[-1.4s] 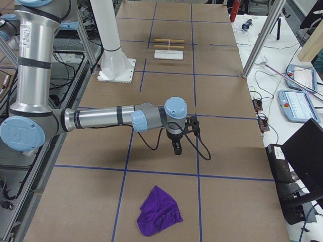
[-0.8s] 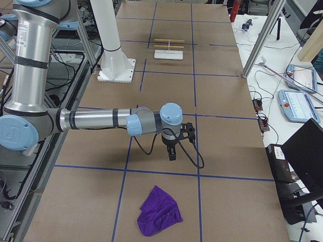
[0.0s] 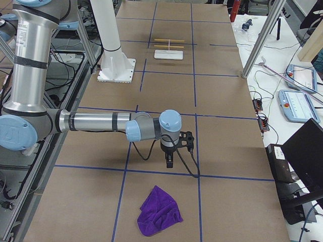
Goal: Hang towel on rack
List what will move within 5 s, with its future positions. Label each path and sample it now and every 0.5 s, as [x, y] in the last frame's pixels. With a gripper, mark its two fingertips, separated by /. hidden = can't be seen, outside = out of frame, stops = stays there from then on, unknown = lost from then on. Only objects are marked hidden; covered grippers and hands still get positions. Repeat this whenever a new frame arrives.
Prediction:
purple towel: [159, 212] [159, 212] [159, 212] [159, 212] [159, 212] [160, 210] [162, 205] [166, 181] [173, 131] [180, 82] [179, 65]
robot's left gripper: outside/[180, 1] outside/[180, 1] outside outside outside outside outside outside [188, 2]/[188, 4] [189, 19]/[193, 19] [182, 33]/[189, 33]
robot's right gripper: [168, 149]/[169, 165] [163, 163]/[163, 180] [158, 194]/[159, 212] [157, 209]/[157, 228] [149, 217]/[149, 229] [159, 220]/[159, 220] [169, 202]/[169, 202] [179, 159]/[179, 159] [185, 98]/[185, 98] [184, 53]/[184, 53] [176, 41]/[176, 42]

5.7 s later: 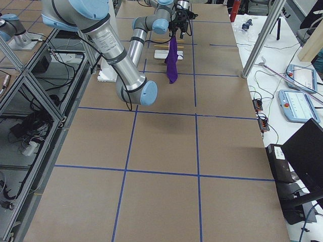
purple towel: [172, 60] [173, 60] [173, 60] [172, 60] [170, 57] [171, 53] [174, 50] stops
robot's left gripper: [173, 40]/[180, 41] [171, 43]/[176, 43] [173, 43]/[173, 43] [172, 43]/[172, 43] [170, 33]/[170, 33] [175, 26]/[175, 26] [177, 25]/[176, 25] [176, 27]/[176, 27] [176, 25]/[176, 27] [183, 13]/[180, 16] outside/[183, 2]
robot's right gripper: [173, 36]/[173, 36] [173, 36]/[173, 36] [173, 36]/[173, 36] [174, 36]/[174, 43] [174, 41]/[174, 53] [175, 44]/[175, 55] [176, 45]/[176, 57] [176, 46]/[177, 57] [180, 56]/[180, 67] [187, 84]/[188, 95] [193, 117]/[197, 131]

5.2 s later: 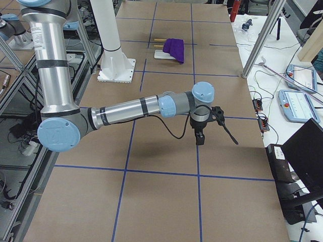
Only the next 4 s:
robot's right gripper: [194, 129]/[198, 144] [189, 145]/[193, 161] [184, 148]/[187, 165] [182, 148]/[185, 165] [182, 149]/[185, 166] [183, 148]/[186, 165] [183, 147]/[187, 164] [183, 147]/[187, 164] [184, 144]/[188, 161]

